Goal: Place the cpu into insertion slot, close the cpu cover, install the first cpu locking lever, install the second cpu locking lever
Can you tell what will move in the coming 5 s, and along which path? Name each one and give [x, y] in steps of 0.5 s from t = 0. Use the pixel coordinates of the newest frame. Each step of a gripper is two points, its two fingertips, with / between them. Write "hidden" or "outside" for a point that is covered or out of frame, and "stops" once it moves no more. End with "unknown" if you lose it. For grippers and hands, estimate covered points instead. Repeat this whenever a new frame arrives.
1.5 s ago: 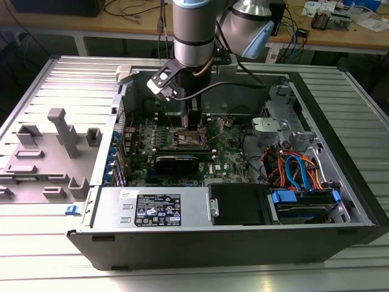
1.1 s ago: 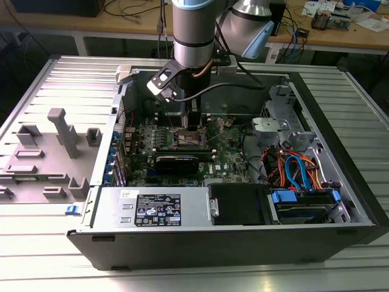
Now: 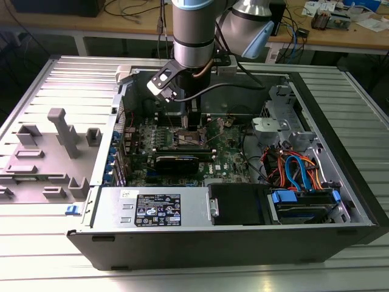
silver square CPU: [188, 123] [188, 123] [188, 126] [187, 130] [188, 131] [188, 131] stops
gripper: [192, 129]/[191, 117] [192, 129]/[191, 117] [189, 132]/[188, 120] [189, 136]/[188, 123] [189, 136]/[188, 124] [189, 137]/[188, 124] [189, 137]/[188, 125] [189, 138]/[188, 125] [189, 138]/[188, 126] stops

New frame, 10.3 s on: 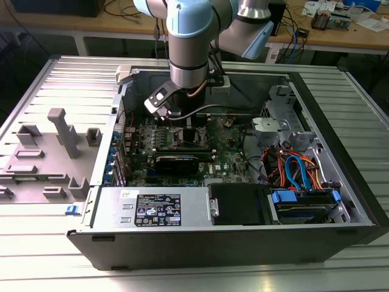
gripper: [188, 144]/[188, 131] [188, 144]/[188, 132] [188, 144]/[188, 132] [188, 144]/[188, 132] [188, 145]/[188, 131] [188, 145]/[188, 131] [188, 144]/[188, 130] [188, 142]/[188, 128] [188, 140]/[188, 126] [189, 135]/[189, 132] [189, 133]/[189, 133]

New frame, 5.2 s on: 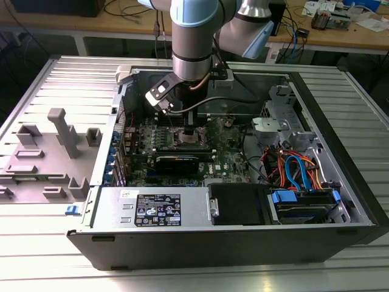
gripper: [189, 133]/[189, 133] [189, 133]/[189, 133] [189, 133]/[189, 133] [189, 133]/[189, 133] [189, 132]/[189, 131] [189, 129]/[189, 129] [190, 127]/[190, 127] [190, 125]/[190, 125] [190, 121]/[190, 121] [190, 118]/[190, 118] [190, 117]/[190, 116]

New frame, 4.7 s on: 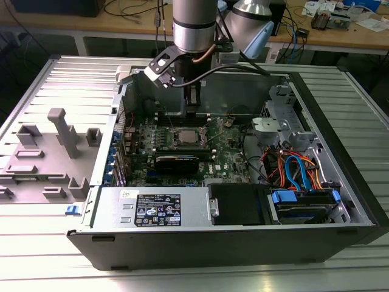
gripper: [190, 118]/[190, 117] [190, 117]/[190, 116] [191, 117]/[191, 116] [192, 117]/[192, 116] [194, 117]/[194, 117] [194, 117]/[194, 117] [195, 117]/[195, 117] [196, 117]/[196, 117] stops

